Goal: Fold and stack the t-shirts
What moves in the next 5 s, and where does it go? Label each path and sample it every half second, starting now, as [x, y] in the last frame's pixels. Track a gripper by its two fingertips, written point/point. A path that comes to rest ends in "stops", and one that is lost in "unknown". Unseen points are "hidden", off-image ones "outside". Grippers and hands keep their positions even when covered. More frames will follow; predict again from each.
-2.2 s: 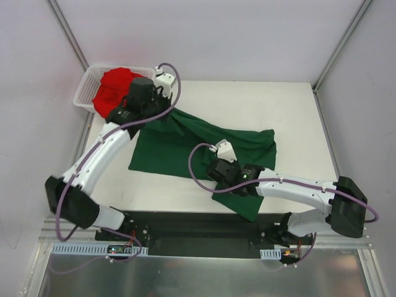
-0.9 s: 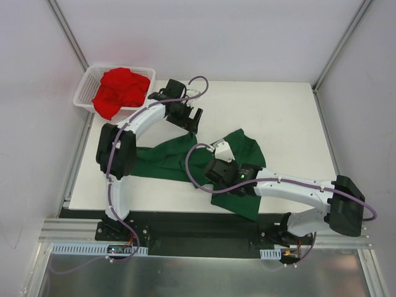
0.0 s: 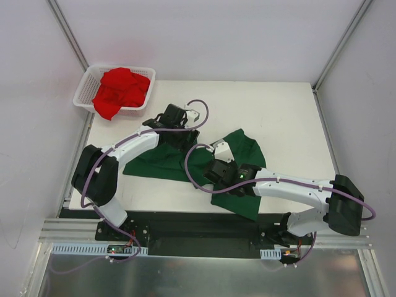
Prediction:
green t-shirt: [205, 167] [205, 167] [205, 167] [205, 167] [205, 167] [205, 167] [204, 166] [204, 166] [204, 164] [207, 165] [220, 175]
robot's left gripper: [178, 142]/[191, 150] [185, 142]/[197, 150] [188, 144]/[199, 151] [191, 146]/[197, 150] [193, 147]/[196, 150] [194, 148]/[194, 148] [185, 135]/[185, 135] [161, 132]/[161, 132] [129, 126]/[129, 126] [93, 118]/[93, 118] [72, 121]/[73, 121]
robot's right gripper: [229, 173]/[229, 173] [230, 173]/[230, 173] [230, 173]/[230, 173] [230, 173]/[230, 173] [230, 173]/[230, 173] [230, 174]/[230, 174] [239, 169]/[239, 169] [262, 153]/[262, 153] [303, 137]/[303, 137] [326, 116]/[326, 116] [354, 115]/[354, 115]

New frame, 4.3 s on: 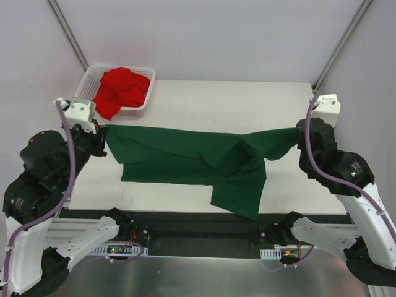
green t-shirt: [202, 161] [215, 171] [227, 181] [209, 203] [199, 180] [197, 164] stops
robot's left gripper: [106, 125]/[106, 125] [84, 110]/[85, 110] [29, 176]/[30, 177] [134, 101]/[134, 101] [160, 96]/[160, 96] [166, 104]/[166, 104] [165, 97]/[165, 98] [169, 88]/[169, 88] [169, 91]/[169, 91] [167, 88]/[167, 88] [160, 84]/[168, 87]
robot's right gripper: [315, 130]/[315, 130] [341, 106]/[341, 106] outside [295, 106]/[295, 106] [264, 120]/[264, 120] [265, 123]/[265, 123] [286, 122]/[286, 122] [283, 124]/[283, 124] [279, 122]/[279, 122] [272, 106]/[272, 106] [269, 106]/[278, 104]

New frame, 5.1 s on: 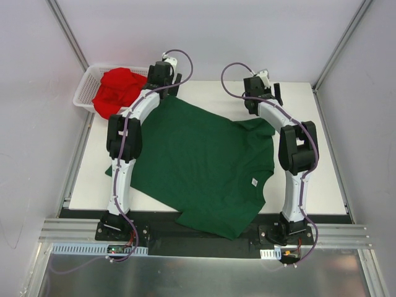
robot's left gripper: [154, 83]/[172, 88] [149, 90]/[169, 95] [152, 104]/[174, 110] [155, 116]/[177, 123] [151, 117]/[173, 124] [151, 117]/[173, 124] [150, 117]/[172, 124] stops
robot's right gripper: [266, 105]/[282, 103] [256, 111]/[276, 110] [242, 145]/[261, 145] [240, 134]/[255, 132] [247, 131]/[260, 128] [247, 130]/[259, 127] [247, 129]/[257, 127] [245, 127]/[254, 125] [245, 129]/[254, 127] [245, 131]/[253, 129] [247, 131]/[251, 130]

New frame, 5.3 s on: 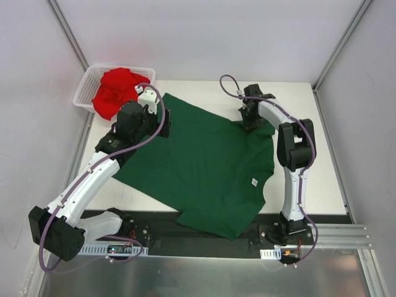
robot's left gripper: [148, 116]/[170, 122] [147, 116]/[170, 123] [147, 117]/[170, 123] [146, 117]/[169, 123] [148, 118]/[171, 125] [166, 120]/[185, 127] [170, 116]/[187, 124] [169, 115]/[185, 125] [168, 114]/[184, 125] [168, 116]/[182, 127] [167, 116]/[181, 128]
robot's right gripper: [248, 131]/[250, 131] [249, 130]/[249, 130] [251, 114]/[251, 114] [240, 117]/[256, 110] [241, 121]/[259, 116] [232, 154]/[250, 150] [230, 158]/[248, 155] [225, 159]/[243, 156] [221, 158]/[239, 156] [219, 156]/[237, 154] [230, 143]/[248, 140]

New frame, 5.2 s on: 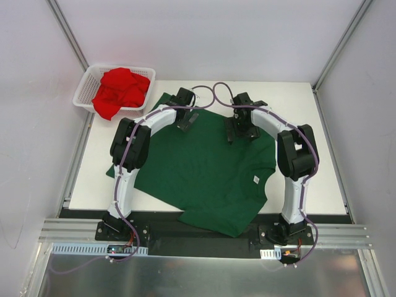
green t-shirt: [200, 159] [200, 159] [200, 159] [200, 159] [201, 158] [205, 158] [208, 159] [208, 159] [208, 158] stops
robot's left gripper: [166, 117]/[181, 128] [166, 117]/[181, 128] [166, 117]/[181, 129] [166, 117]/[181, 129] [166, 118]/[181, 129] [167, 124]/[182, 135] [169, 129]/[185, 140] [170, 120]/[186, 131] [167, 117]/[182, 127] [165, 109]/[181, 120] [162, 108]/[178, 118]
robot's right gripper: [232, 143]/[250, 140] [239, 145]/[257, 140] [244, 140]/[262, 135] [244, 136]/[262, 130] [246, 131]/[263, 123] [252, 126]/[269, 119] [254, 126]/[272, 120] [255, 117]/[277, 114] [241, 143]/[262, 139] [239, 144]/[259, 141] [237, 151]/[256, 146]

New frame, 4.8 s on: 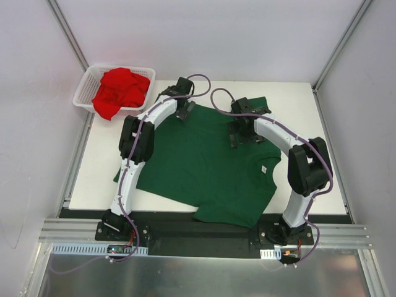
green t-shirt: [206, 156] [206, 155] [205, 152] [205, 149] stops
robot's left gripper: [163, 108]/[178, 118] [162, 108]/[177, 118] [161, 108]/[177, 117] [156, 109]/[172, 119] [156, 108]/[172, 117] [156, 100]/[176, 109] [162, 126]/[182, 135] [148, 126]/[171, 131] [145, 127]/[169, 132] stops
robot's right gripper: [238, 147]/[258, 142] [237, 154]/[256, 149] [238, 149]/[256, 143] [243, 138]/[262, 134] [245, 137]/[265, 133] [243, 148]/[264, 143] [241, 170]/[262, 165] [236, 192]/[257, 185] [227, 204]/[246, 194] [228, 210]/[249, 200] [226, 215]/[244, 204]

